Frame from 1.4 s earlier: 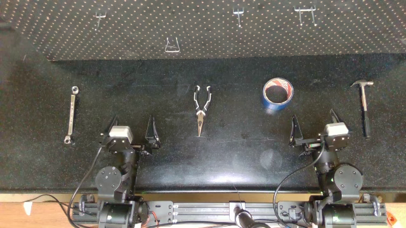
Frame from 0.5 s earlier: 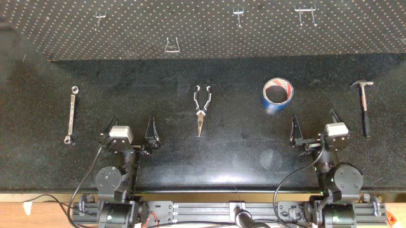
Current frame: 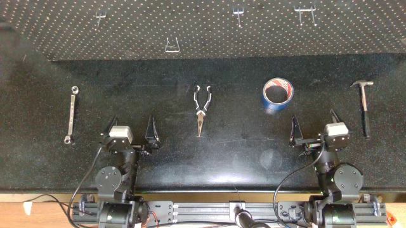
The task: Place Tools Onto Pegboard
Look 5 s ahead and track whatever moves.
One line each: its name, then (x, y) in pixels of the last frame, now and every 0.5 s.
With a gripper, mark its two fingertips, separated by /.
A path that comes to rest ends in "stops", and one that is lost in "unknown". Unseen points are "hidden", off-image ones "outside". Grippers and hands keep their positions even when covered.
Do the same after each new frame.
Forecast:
left gripper: (117, 115)/(152, 115) (112, 116)/(148, 116) (107, 117)/(144, 117) (82, 119)/(118, 116) (55, 123)/(82, 120) (58, 113)/(77, 112) (67, 103)/(84, 102) (69, 102)/(86, 101) (69, 102)/(86, 101) (71, 101)/(80, 101) (72, 101)/(78, 101)

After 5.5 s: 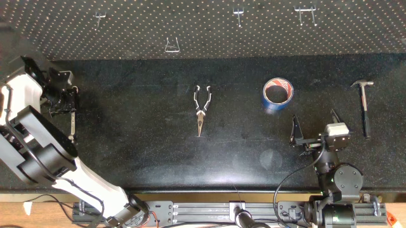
silver ring wrench: (74, 114) (64, 108) (40, 119) (75, 76) (98, 60) (102, 57) (104, 56) (105, 54) (106, 53) (107, 51) (111, 42)
left gripper: (72, 101)/(77, 101) (62, 95)/(68, 95) (32, 106)/(38, 104) (69, 62)/(74, 62) (91, 48)/(96, 48) (95, 46)/(100, 45) (97, 45)/(103, 45) (99, 44)/(104, 43) (100, 43)/(105, 42) (100, 41)/(106, 40) (95, 41)/(115, 42)

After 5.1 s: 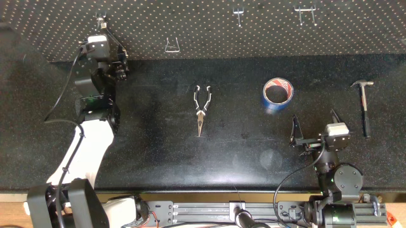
left gripper: (92, 42)/(120, 44) (91, 61)/(124, 60) (92, 70)/(126, 69) (148, 130)/(181, 127) (184, 104)/(214, 103) (188, 101)/(216, 100) (192, 98)/(219, 98) stops

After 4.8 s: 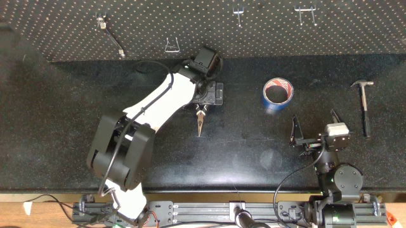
black and white needle-nose pliers: (202, 110) (202, 110) (202, 110) (202, 110) (202, 110) (169, 110) (159, 86) (152, 63) (154, 48) (156, 37) (158, 33)
left gripper: (192, 97)/(218, 97) (193, 97)/(213, 97) (195, 97)/(210, 97) (195, 97)/(210, 97) (195, 97)/(210, 97) (159, 95)/(177, 94) (148, 72)/(168, 72) (140, 51)/(161, 51) (143, 35)/(165, 34) (145, 24)/(167, 22) (147, 21)/(169, 19)

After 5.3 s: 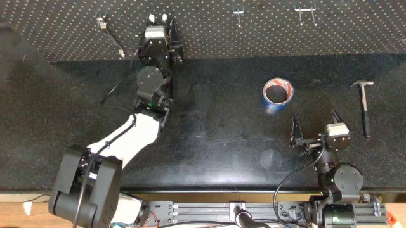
black and white needle-nose pliers: (162, 31) (164, 33) (165, 35) (167, 36) (168, 41) (169, 47) stops
left gripper: (151, 20)/(172, 18) (153, 22)/(173, 20) (155, 24)/(175, 23) (154, 25)/(177, 24) (143, 26)/(174, 25) (126, 33)/(164, 31) (114, 69)/(151, 69) (110, 103)/(147, 102) (109, 115)/(145, 113) (112, 116)/(147, 114) (117, 115)/(152, 115)

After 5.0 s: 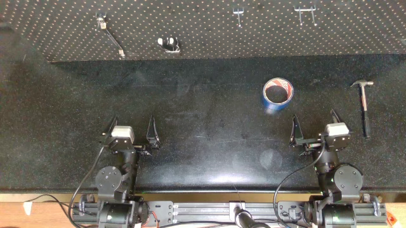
blue tape roll: (278, 94) (278, 94) (278, 94) (278, 94) (278, 94) (278, 94) (276, 92) (266, 78) (251, 52) (239, 29) (239, 22)
right gripper: (294, 115)/(332, 108) (294, 114)/(331, 109) (288, 110)/(324, 105) (272, 99)/(305, 95) (257, 88)/(286, 84) (250, 90)/(278, 86) (254, 90)/(270, 87) (251, 77)/(257, 75) (236, 53)/(241, 52) (223, 32)/(228, 30) (223, 28)/(228, 26)

